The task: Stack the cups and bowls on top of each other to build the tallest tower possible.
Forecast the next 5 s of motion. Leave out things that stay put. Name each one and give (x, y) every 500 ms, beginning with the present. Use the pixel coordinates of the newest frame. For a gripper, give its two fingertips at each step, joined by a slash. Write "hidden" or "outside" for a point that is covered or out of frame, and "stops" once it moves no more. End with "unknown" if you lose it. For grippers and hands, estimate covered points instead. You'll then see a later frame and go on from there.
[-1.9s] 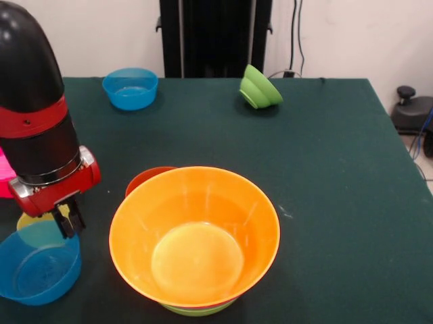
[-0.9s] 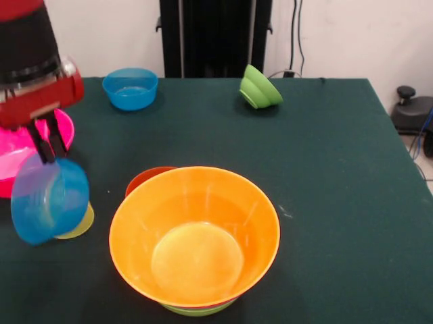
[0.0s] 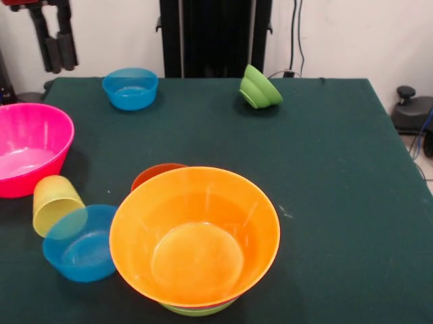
translucent blue bowl: (85, 243) (78, 257) stops
yellow plastic cup: (59, 208) (44, 212) (50, 210) (57, 208) stops
gripper: (64, 70)/(64, 70) (129, 71)/(129, 71) (112, 72)/(112, 72) (39, 92)/(39, 92) (48, 121)/(48, 121) (62, 148)/(62, 148) (73, 169)/(73, 169) (77, 176)/(77, 176) (89, 175)/(56, 178) (80, 179)/(46, 181) (59, 213)/(24, 215)

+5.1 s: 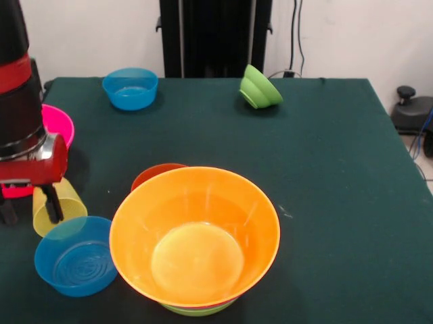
gripper: (55, 223)/(21, 224) (58, 247)/(26, 248) (70, 246)/(38, 248) (72, 245)/(40, 246) (54, 244)/(54, 244) (54, 244)/(54, 244) (46, 241)/(46, 241) (19, 218)/outside outside (13, 212)/outside (15, 220)/outside

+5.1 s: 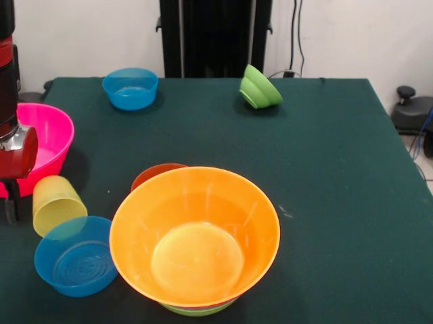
gripper: (13, 222)/outside (18, 226)/outside (59, 234)/(23, 232) (84, 243)/(49, 239) (46, 251)/(12, 245) (18, 246)/outside (41, 248)/(8, 241) (62, 252)/(30, 246) (60, 260)/(30, 254) (64, 265)/(36, 259) (57, 270)/(29, 264)

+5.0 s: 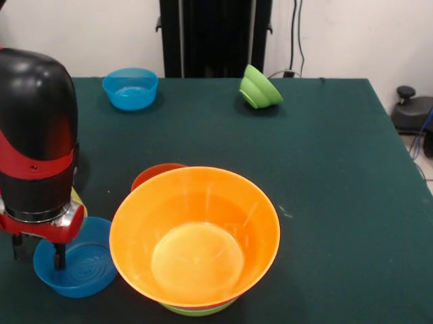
translucent blue bowl: (77, 257) (75, 258) (70, 261) (67, 260) (61, 234) (42, 174) (17, 112) (37, 95) (83, 114) (103, 128) (103, 133)
gripper: (57, 270)/(29, 264) (53, 269)/(36, 265) (38, 267)/(37, 267) (35, 267)/(35, 267) (27, 240)/(27, 240) outside outside outside (31, 112)/(31, 112) (59, 131)/(59, 131) (54, 132)/(54, 132)

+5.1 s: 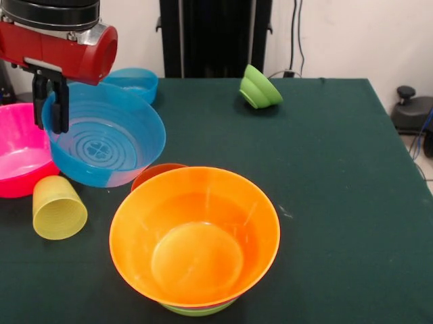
translucent blue bowl: (104, 134) (133, 150) (160, 171) (162, 175) (155, 174) (144, 172) (145, 174) (163, 182) (161, 214) (168, 241) (190, 256)
gripper: (55, 131)/(55, 131) (79, 144)/(79, 144) (108, 165)/(108, 165) (112, 170)/(112, 170) (107, 168)/(107, 168) (94, 166)/(94, 166) (92, 165)/(92, 165) (119, 174)/(119, 174) (131, 180)/(119, 174) (140, 184)/(108, 169) (139, 184)/(106, 169)

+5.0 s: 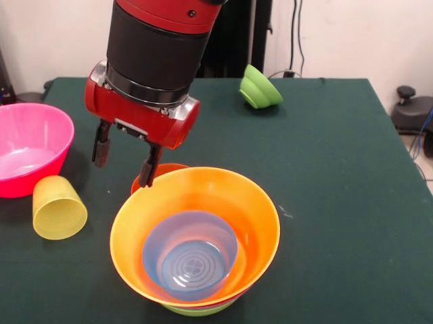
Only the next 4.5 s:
gripper: (139, 184)/(107, 169) (123, 180)/(91, 164) outside outside (8, 126)/outside (30, 134)/(3, 119) (28, 141)/(2, 126) (40, 144)/(14, 129) (75, 144)/(49, 131) (71, 142)/(47, 129)

